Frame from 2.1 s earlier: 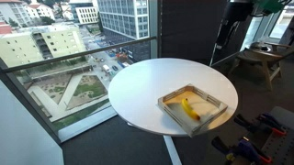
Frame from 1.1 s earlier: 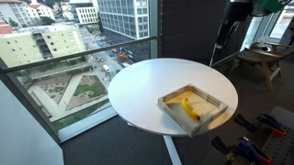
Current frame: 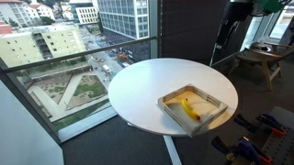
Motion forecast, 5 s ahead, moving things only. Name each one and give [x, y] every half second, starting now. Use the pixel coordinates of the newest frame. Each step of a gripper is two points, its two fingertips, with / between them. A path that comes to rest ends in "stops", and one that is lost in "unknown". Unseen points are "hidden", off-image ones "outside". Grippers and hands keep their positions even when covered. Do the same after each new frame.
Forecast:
gripper: [223, 49]/[217, 55] [223, 49]/[217, 55] [223, 49]/[217, 55] [223, 49]/[217, 55] [223, 50]/[217, 56] [223, 52]/[215, 58] [219, 57]/[209, 63] [215, 63]/[204, 69] [210, 68]/[199, 74] [207, 73]/[196, 79] [205, 77]/[194, 83]

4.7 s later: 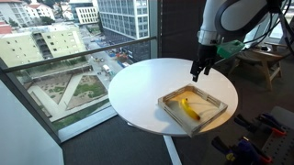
gripper: [206, 75]/[195, 81] [205, 79]/[195, 86] [207, 84]/[195, 90] [208, 86]/[195, 91] [207, 87]/[193, 91] [203, 87]/[189, 92] [197, 87]/[184, 91] [195, 88]/[182, 92] [195, 88]/[182, 92] [195, 89]/[182, 93] [196, 92]/[182, 95]

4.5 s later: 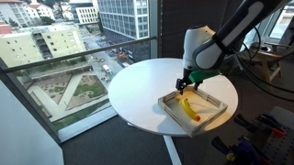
gripper: [195, 89]/[182, 93] [196, 92]/[182, 95] [199, 94]/[185, 97] [199, 97]/[185, 100] [198, 101]/[184, 104] [197, 102]/[184, 105] [196, 103]/[182, 106] [195, 104]/[182, 107] [195, 105]/[182, 108] [195, 105]/[182, 108] [191, 108]/[186, 109]

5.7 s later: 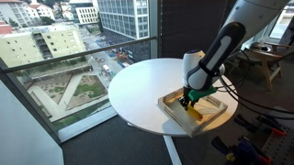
yellow banana: [192, 110] [192, 107] [192, 104] [191, 101] [190, 98] [192, 95] [195, 91] [198, 88] [201, 87] stops
gripper: [192, 107]/[186, 109] [192, 104]/[187, 106] [192, 101]/[186, 103] [190, 98]/[185, 100] [189, 96]/[184, 98] [190, 92]/[185, 94] [194, 88]/[189, 90] [196, 85]/[191, 86] [198, 85]/[193, 87] stops

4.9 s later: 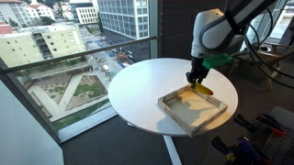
yellow banana: [201, 88] [201, 88] [201, 83] [203, 79] [208, 75] [211, 71] [213, 69] [215, 68] [215, 70] [215, 73] [215, 75]
gripper: [199, 86]/[193, 88] [198, 85]/[193, 87] [199, 81]/[193, 82] [202, 77]/[196, 78] [207, 73]/[201, 74] [211, 69]/[205, 70] [213, 68]/[207, 68] [215, 68]/[209, 68] [215, 69]/[209, 70] [216, 72]/[210, 72] [216, 74]/[210, 74]

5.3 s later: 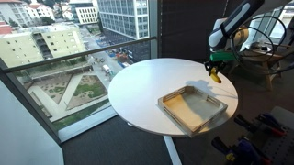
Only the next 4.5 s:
yellow banana: [215, 76] [216, 80] [217, 82] [218, 84] [218, 86] [217, 88] stops
gripper: [216, 75]/[210, 76] [217, 79]/[211, 79] [218, 81]/[213, 81] [219, 83]/[213, 83] [220, 86]/[214, 86] [221, 86]/[213, 86] [223, 84]/[210, 85] [222, 82]/[209, 83] [221, 79]/[208, 80] [220, 76]/[207, 77]

